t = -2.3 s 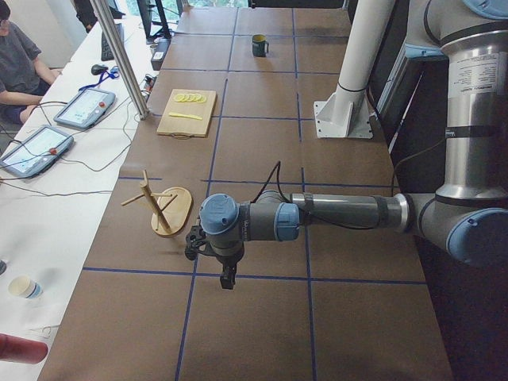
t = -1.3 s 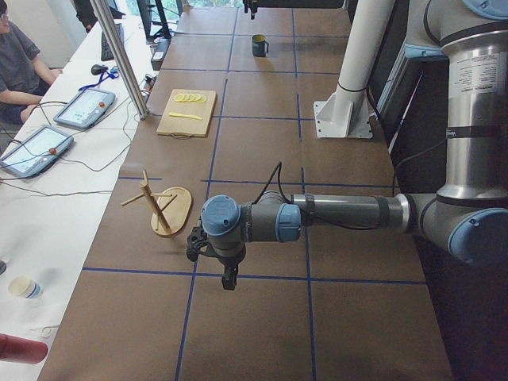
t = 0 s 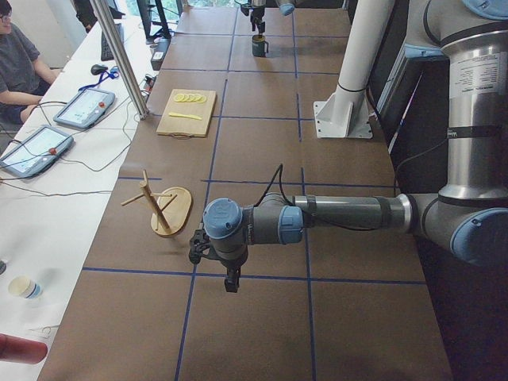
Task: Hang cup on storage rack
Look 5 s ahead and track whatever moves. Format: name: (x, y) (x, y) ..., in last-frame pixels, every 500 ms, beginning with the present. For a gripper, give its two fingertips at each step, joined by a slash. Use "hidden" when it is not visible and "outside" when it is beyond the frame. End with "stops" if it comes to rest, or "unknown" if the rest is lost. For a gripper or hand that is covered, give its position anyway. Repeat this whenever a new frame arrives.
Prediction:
dark teal cup: (260, 45) (260, 45) (261, 45) (261, 50) (258, 62) (255, 73) (254, 87) (253, 104) (252, 111) stops
robot's right gripper: (261, 36)/(255, 29) (264, 41)/(259, 35) (262, 43)/(259, 40) (259, 42)/(259, 41) (254, 47)/(254, 46) (253, 65)/(252, 65) (258, 89)/(258, 89) (257, 102)/(257, 102) (253, 106)/(256, 99) (249, 80)/(252, 70) (239, 48)/(239, 39)

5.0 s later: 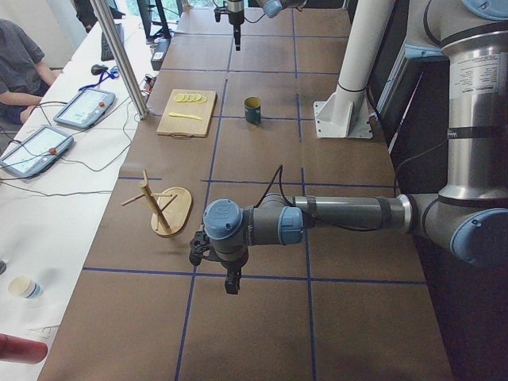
robot's left gripper: (236, 287)/(241, 258) (231, 290)/(237, 261) (214, 278)/(225, 251) (210, 267)/(223, 241) (206, 236)/(224, 216) (210, 198)/(232, 186) (217, 159)/(237, 151) (240, 130)/(257, 124) (250, 116)/(266, 110) (248, 117)/(263, 112) (250, 118)/(259, 115)
robot's right gripper: (239, 48)/(239, 39) (240, 24)/(237, 15) (256, 9)/(253, 1) (268, 0)/outside stops

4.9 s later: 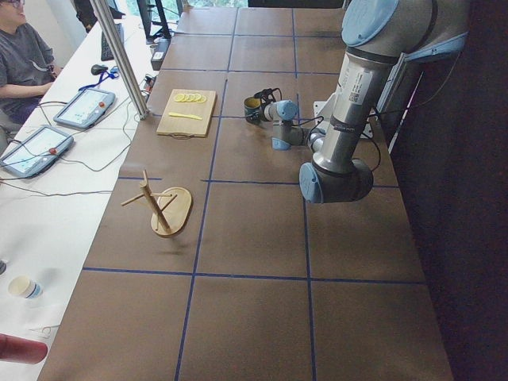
dark teal cup: (252, 110) (250, 109) (246, 99) (239, 89) (214, 82) (189, 82) (167, 93) (149, 110) (140, 125) (139, 139) (138, 153)
robot's left gripper: (249, 118)/(261, 113) (253, 118)/(258, 116) (254, 112)/(257, 110) (248, 96)/(249, 92) (226, 83)/(226, 78) (200, 79)/(198, 74) (178, 90)/(175, 86) (157, 104)/(153, 101) (147, 120)/(143, 118) (147, 132)/(143, 130) (148, 148)/(144, 147)

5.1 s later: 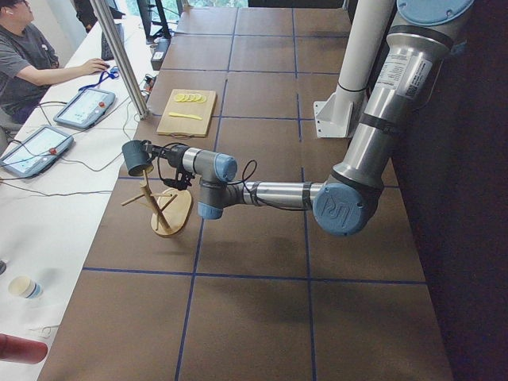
dark teal cup: (137, 157) (141, 167) (145, 177) stops
robot's left gripper: (149, 151)/(144, 149) (154, 163)/(150, 162) (156, 170)/(152, 169) (156, 170)/(152, 169) (160, 172)/(150, 169) (167, 173)/(149, 168) (178, 174)/(162, 167) (200, 172)/(187, 159) (208, 175)/(202, 154) (207, 192)/(212, 167) (190, 211)/(203, 188)

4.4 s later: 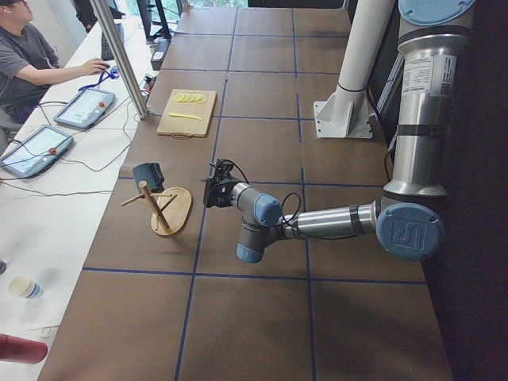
robot's left gripper: (208, 189)/(212, 165) (194, 207)/(205, 184) (170, 235)/(187, 215) (159, 254)/(180, 237) (183, 283)/(201, 262) (217, 289)/(225, 262) (233, 279)/(236, 251) (235, 273)/(238, 245) (234, 278)/(238, 250) stops

